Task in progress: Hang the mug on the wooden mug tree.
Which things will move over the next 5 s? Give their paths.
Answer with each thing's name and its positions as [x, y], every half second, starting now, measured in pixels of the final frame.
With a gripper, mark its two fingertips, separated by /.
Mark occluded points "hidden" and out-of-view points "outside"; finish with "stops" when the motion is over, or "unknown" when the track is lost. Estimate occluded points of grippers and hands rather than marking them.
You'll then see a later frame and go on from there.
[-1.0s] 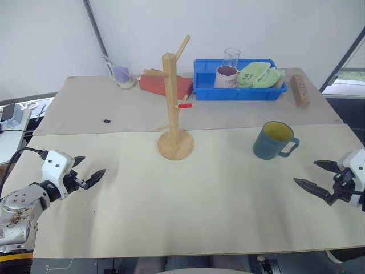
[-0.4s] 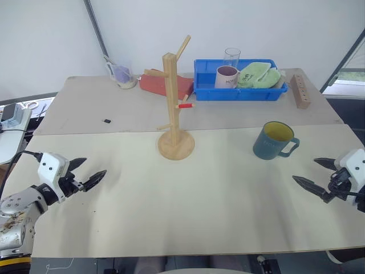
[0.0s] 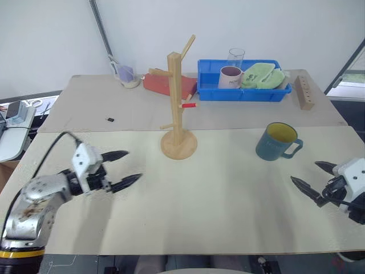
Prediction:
teal mug with yellow interior: [278, 142] [272, 139] [272, 139] [271, 140] [269, 141] [247, 141] [215, 133] [193, 124] [188, 121] [179, 127] [179, 127]
left gripper: [129, 152]/[143, 174] [201, 156]/[205, 187] [212, 162]/[214, 194] [211, 157]/[214, 188] [207, 150]/[212, 181] [185, 148]/[194, 176] [157, 137]/[170, 163] [143, 123]/[158, 147] [149, 122]/[164, 146] [144, 122]/[159, 146] [109, 124]/[128, 146]
right gripper: [290, 176]/[315, 162] [289, 159]/[319, 160] [286, 154]/[313, 155] [283, 149]/[300, 150] [281, 147]/[291, 145] [262, 130]/[266, 127] [221, 113]/[223, 110] [192, 101]/[193, 98] [188, 102]/[190, 89] [210, 108]/[212, 71] [229, 123]/[236, 87]

